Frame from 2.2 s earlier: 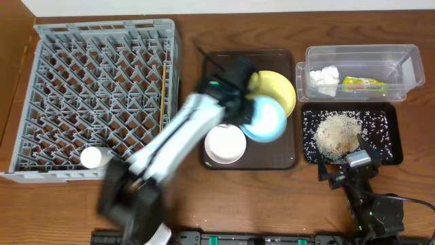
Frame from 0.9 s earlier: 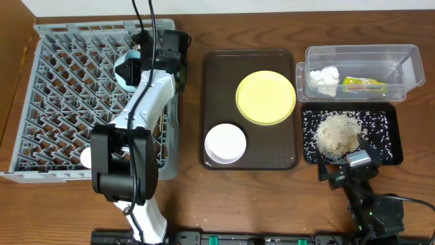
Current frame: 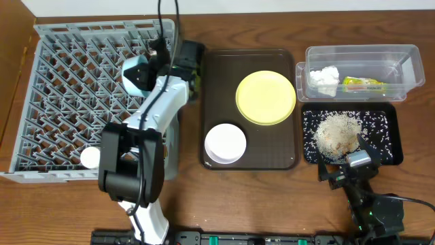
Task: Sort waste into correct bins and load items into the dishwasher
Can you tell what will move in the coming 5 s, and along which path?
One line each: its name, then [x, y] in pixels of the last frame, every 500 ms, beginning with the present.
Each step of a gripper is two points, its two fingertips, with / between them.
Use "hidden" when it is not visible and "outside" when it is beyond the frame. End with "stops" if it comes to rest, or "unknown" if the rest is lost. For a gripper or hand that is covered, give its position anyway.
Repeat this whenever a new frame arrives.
light blue bowl: [136, 76] [148, 75] stops
pale pink bowl: [225, 144] [225, 144] [225, 144] [228, 144] [231, 144] [196, 134] [134, 118] [125, 115] [128, 118] [130, 124] [136, 130]
left gripper: [124, 72]/[127, 77] [156, 68]/[158, 84] [167, 76]/[167, 95] [189, 103]/[187, 115] [211, 130]/[207, 135] [183, 133]/[180, 135] [121, 119]/[123, 123] [111, 117]/[114, 122] [113, 117]/[116, 122] [115, 124]/[118, 129] [120, 137]/[124, 141]

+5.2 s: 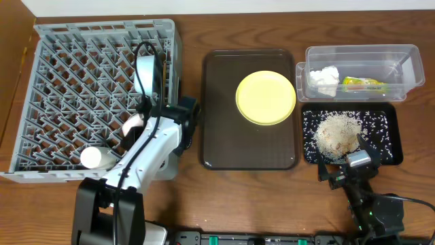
light blue bowl: [145, 75] [145, 75] [145, 75] hidden hidden hidden [146, 75] hidden hidden hidden [156, 92]
pale pink bowl: [138, 133] hidden [152, 144] stops
left gripper: [122, 142]/[126, 146] [129, 125]/[139, 137] [136, 100]/[153, 106] [137, 74]/[156, 75] [138, 71]/[157, 73] [140, 73]/[156, 74] [147, 76]/[156, 77] [152, 82]/[159, 84] [160, 86]/[168, 93] [206, 87]/[209, 99] [246, 93]/[243, 100]

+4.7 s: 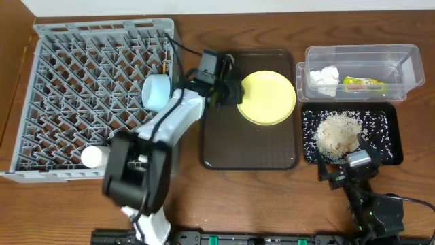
yellow plate: [266, 97] [266, 97] [274, 103] [191, 82] [118, 67] [94, 76] [100, 81] [94, 85] [90, 88] stops
left gripper: [242, 89]/[241, 100] [248, 96]/[245, 101] [248, 101]/[245, 105] [166, 94]/[163, 97] [97, 89]/[94, 92] [88, 93]/[85, 96] [96, 90]/[93, 94] [101, 89]/[98, 93] [97, 91]/[94, 95] [81, 101]/[78, 105] [74, 109]/[71, 112]

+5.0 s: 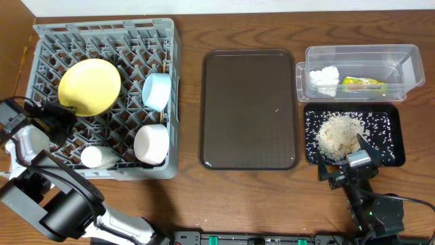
yellow plate: [89, 87] [80, 82] [94, 74] [103, 75] [116, 78] stops
left gripper: [75, 109]/[72, 112] [64, 105]/[61, 109] [85, 92]/[82, 96] [99, 91]/[95, 94] [120, 90]/[116, 94] [134, 83]/[144, 86] [212, 75]/[210, 94] [235, 85]/[233, 103] [229, 93]/[232, 108] [167, 120]/[201, 124] [128, 138]/[180, 135]

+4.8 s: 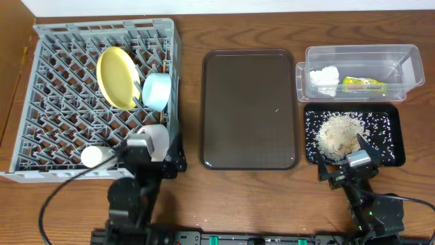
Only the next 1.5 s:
left gripper: [126, 137]/[180, 135] [132, 139]/[180, 136] [137, 141]/[181, 138] [138, 141]/[181, 138]

